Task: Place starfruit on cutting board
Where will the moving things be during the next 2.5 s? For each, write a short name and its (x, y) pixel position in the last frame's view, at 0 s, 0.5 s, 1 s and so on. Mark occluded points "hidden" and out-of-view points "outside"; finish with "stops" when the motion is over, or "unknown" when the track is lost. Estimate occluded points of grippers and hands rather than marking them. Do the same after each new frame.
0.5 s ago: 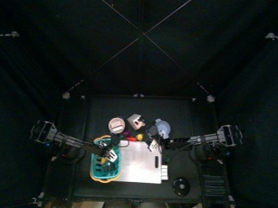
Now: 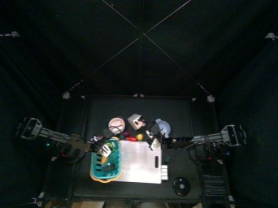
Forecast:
green starfruit: (110, 147) (124, 148) (133, 151) (137, 153) (139, 154) (140, 154)
robot's left gripper: (109, 147) (121, 145) (135, 149) (137, 150) stops
robot's right gripper: (149, 138) (153, 138) (154, 138) (154, 142) stops

